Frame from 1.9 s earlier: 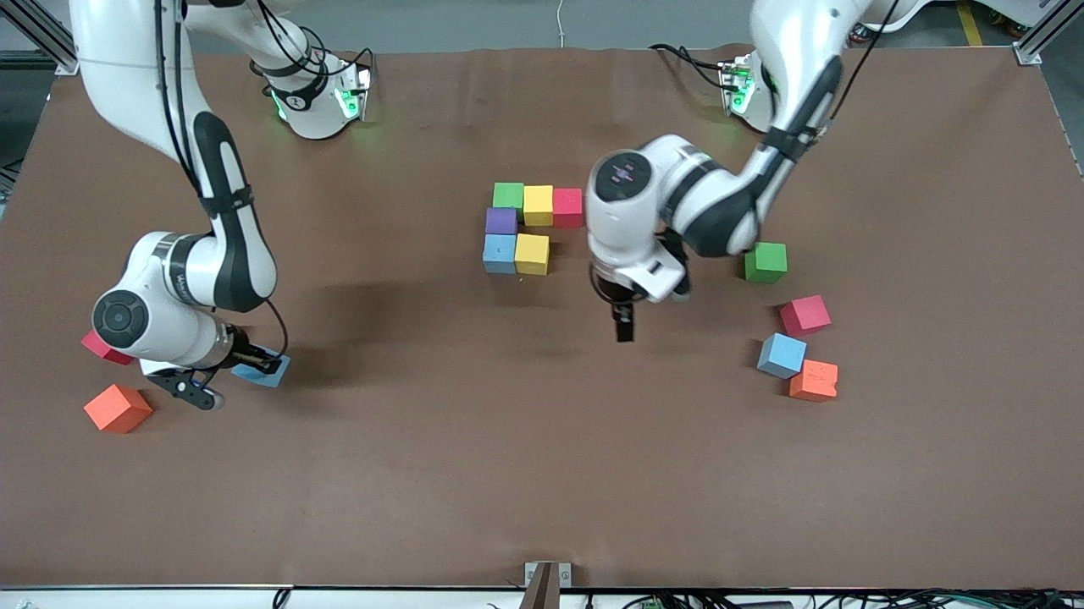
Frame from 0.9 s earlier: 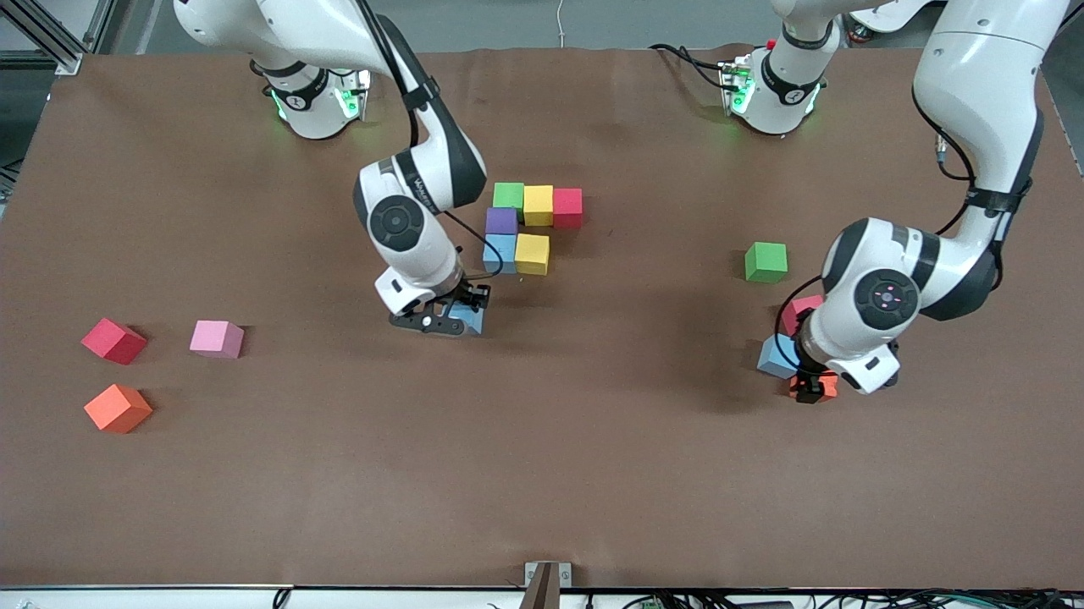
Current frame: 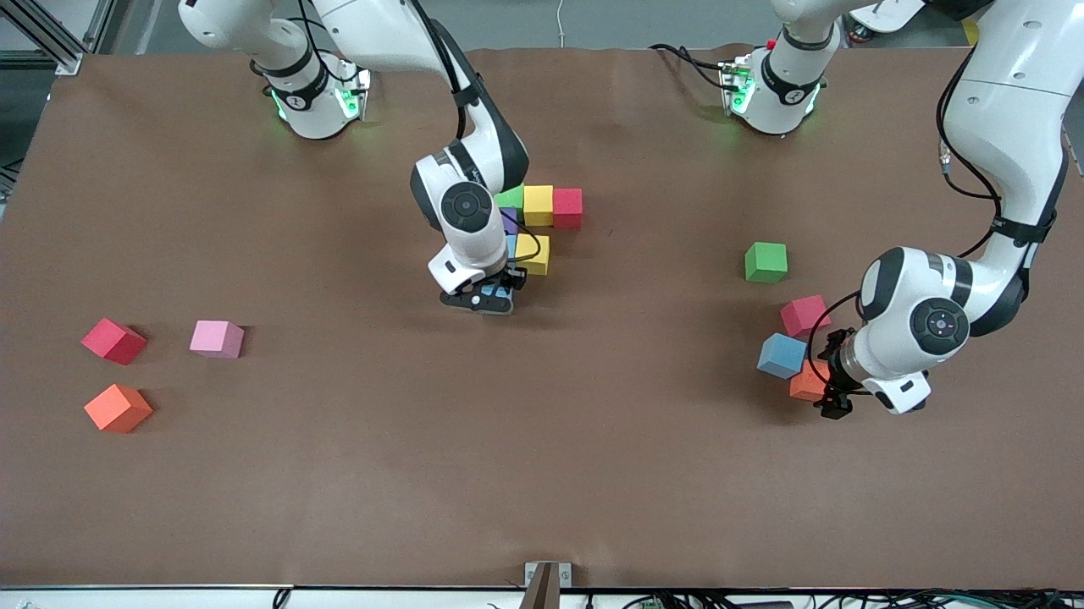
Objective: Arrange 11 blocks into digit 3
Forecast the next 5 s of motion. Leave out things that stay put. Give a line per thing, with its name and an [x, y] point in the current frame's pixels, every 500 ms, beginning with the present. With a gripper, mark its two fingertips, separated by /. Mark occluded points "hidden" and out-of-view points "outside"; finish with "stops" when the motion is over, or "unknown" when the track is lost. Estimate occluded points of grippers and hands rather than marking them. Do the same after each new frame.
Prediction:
orange block: [813, 381] [813, 381] [813, 381] [811, 385] [810, 388] [750, 356] [677, 316] [626, 284] [592, 262] [582, 255] [574, 251]
robot's left gripper: [820, 405]/[823, 361] [818, 405]/[822, 361] [818, 404]/[823, 360] [823, 398]/[826, 370] [822, 406]/[824, 380] [778, 386]/[780, 359] [682, 333]/[684, 307] [634, 293]/[633, 269] [600, 272]/[599, 249] [586, 261]/[587, 239] [584, 263]/[585, 241]
robot's right gripper: [483, 286]/[508, 289] [488, 280]/[513, 282] [488, 278]/[513, 280] [488, 277]/[513, 280] [482, 276]/[516, 279] [475, 277]/[518, 282] [403, 298]/[448, 312] [249, 334]/[282, 363] [185, 342]/[226, 356] [174, 349]/[220, 350] [184, 340]/[229, 341]

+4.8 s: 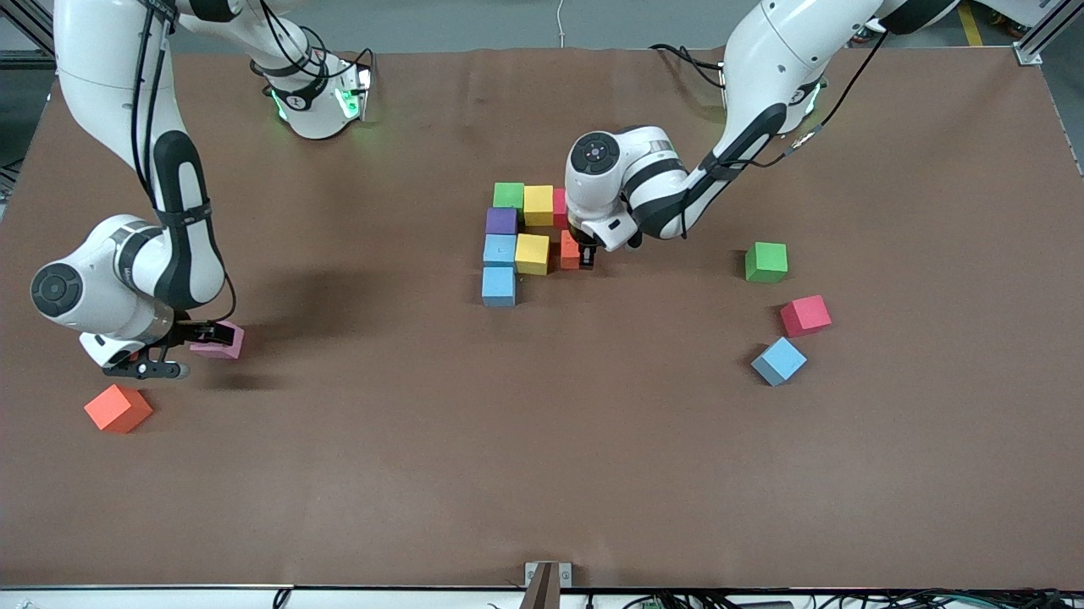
pink block: [217, 340] [218, 343] [220, 346] [269, 352] [352, 345] [425, 334] [445, 340] [474, 328] [490, 318] stops
robot's left gripper: [585, 262]/[586, 240] [581, 265]/[582, 243] [574, 264]/[576, 242] [575, 267]/[576, 246] [573, 268]/[574, 246] [577, 278]/[579, 242] [596, 281]/[597, 240] [697, 331]/[689, 285] [790, 373]/[772, 328] [802, 386]/[784, 342] [803, 387]/[779, 345]
robot's right gripper: [184, 340]/[229, 341] [193, 341]/[226, 342] [199, 347]/[224, 347] [227, 359]/[253, 356] [341, 346]/[367, 342] [407, 329]/[433, 327] [427, 336]/[454, 337] [460, 323]/[486, 324] [477, 315]/[503, 316] stops

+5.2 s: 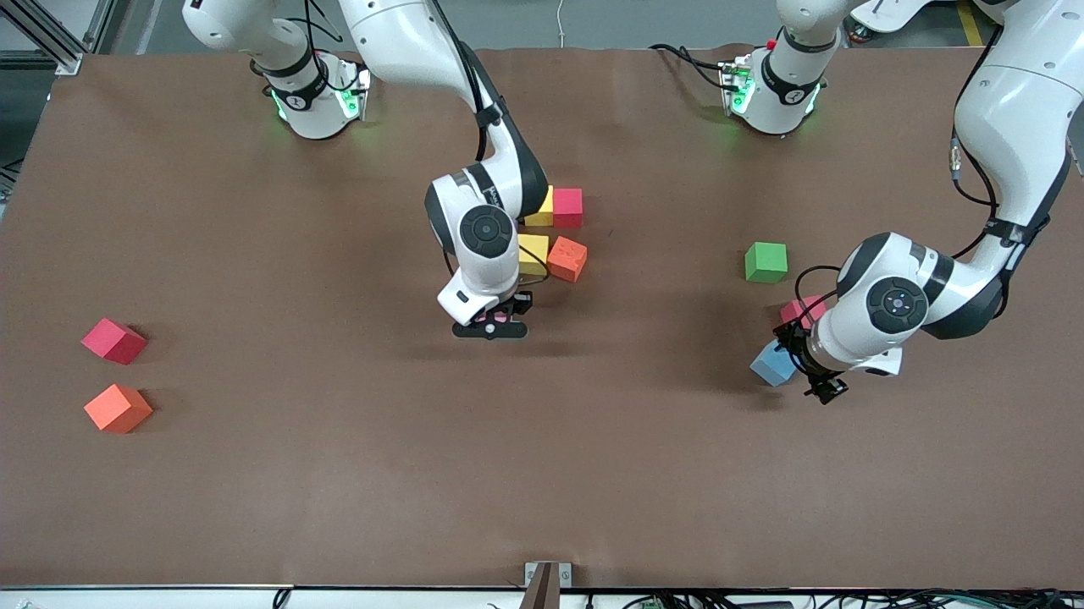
light blue block: [776, 362] [776, 362] [776, 363] [776, 364] [777, 367] [770, 379] [709, 376] [641, 359] [583, 334] [556, 317] [543, 320]
robot's left gripper: [809, 391]/[781, 351] [810, 391]/[777, 354] [799, 384]/[769, 347] [798, 378]/[769, 341] [802, 375]/[778, 347] [793, 380]/[776, 359] [728, 388]/[715, 364] [659, 368]/[650, 343] [593, 343]/[590, 319] [566, 325]/[566, 301] [550, 331]/[551, 308]
robot's right gripper: [483, 315]/[508, 315] [483, 315]/[508, 315] [482, 314]/[510, 315] [475, 312]/[519, 312] [457, 315]/[503, 319] [313, 308]/[366, 321] [165, 269]/[223, 276] [126, 264]/[186, 272] [111, 269]/[169, 277] [95, 289]/[153, 293] [51, 282]/[114, 280]

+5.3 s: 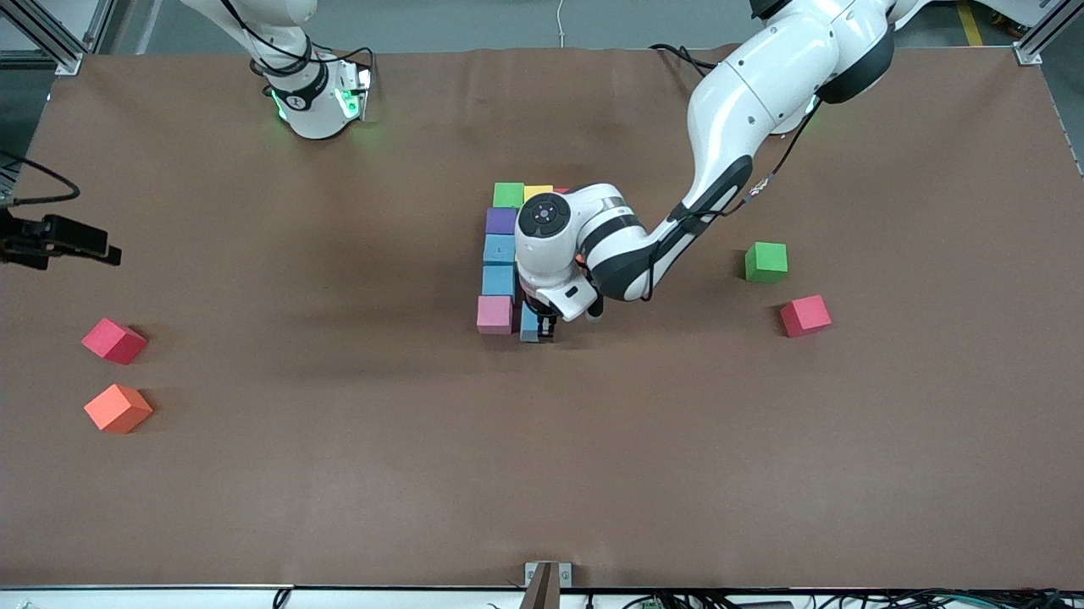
robot's left gripper: [547, 333]/[548, 311] [544, 331]/[545, 308] [540, 328]/[542, 305] [537, 330]/[539, 308] [539, 337]/[542, 305] [549, 349]/[551, 307] [610, 355]/[614, 311] [701, 371]/[704, 323] [736, 373]/[745, 327] [758, 363]/[780, 321] [802, 343]/[837, 309]
robot's right gripper: [51, 262]/[118, 258] [39, 203]/[110, 202] [48, 204]/[118, 202] [32, 201]/[105, 198] [25, 199]/[98, 197] [12, 201]/[85, 200] stops

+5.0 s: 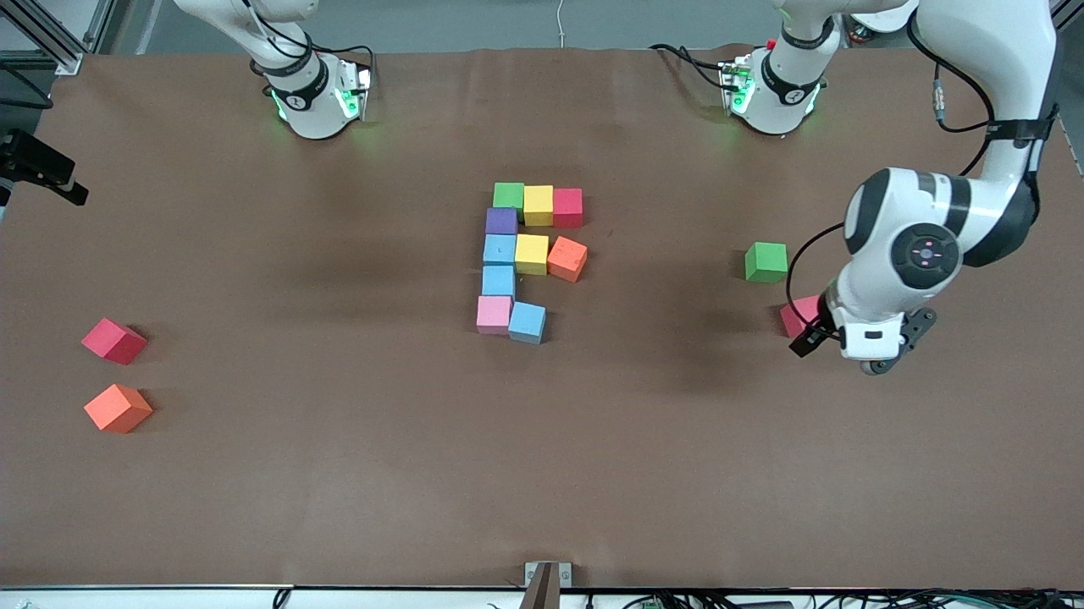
crimson red block: [805, 316] [805, 316] [805, 316] [802, 319] [774, 340] [705, 354] [645, 350] [599, 339] [574, 329] [564, 321] [560, 317]
robot's left gripper: [800, 344]/[834, 310] [802, 332]/[841, 309] [794, 331]/[833, 312] [795, 330]/[824, 315] [785, 357]/[803, 338] [700, 372]/[710, 347] [658, 369]/[658, 340] [604, 354]/[601, 327] [573, 337]/[570, 310] [573, 334]/[569, 308] [566, 328]/[563, 302]

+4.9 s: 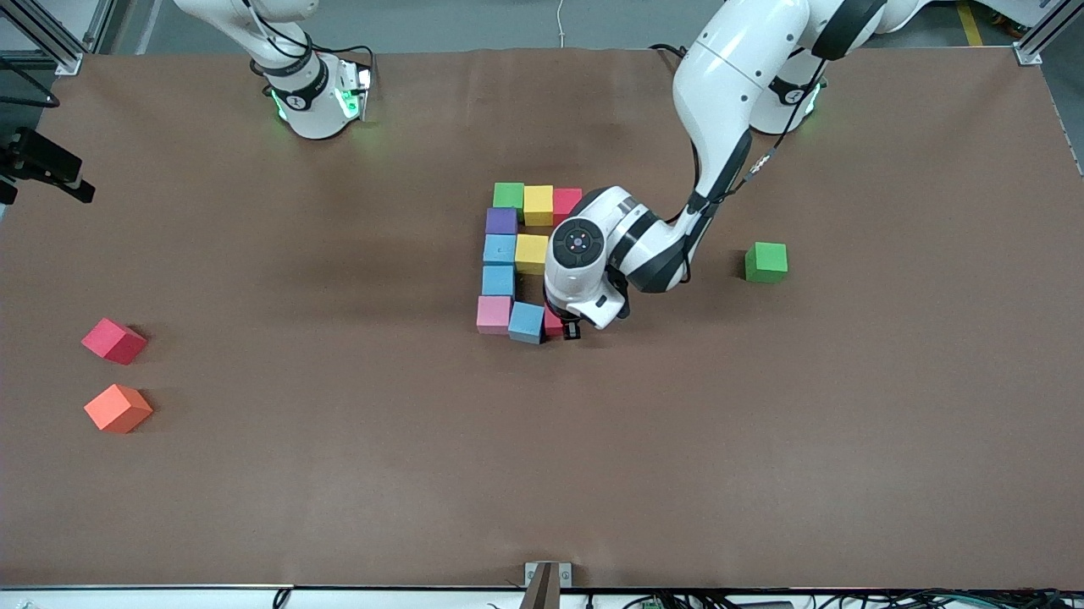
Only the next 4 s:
robot's left gripper: [567, 330]/[564, 304] [565, 330]/[562, 300] [571, 351]/[563, 307] [647, 380]/[630, 330] [740, 396]/[728, 341] [835, 366]/[846, 314] [908, 316]/[947, 280] [918, 234]/[978, 221] [912, 225]/[975, 225]

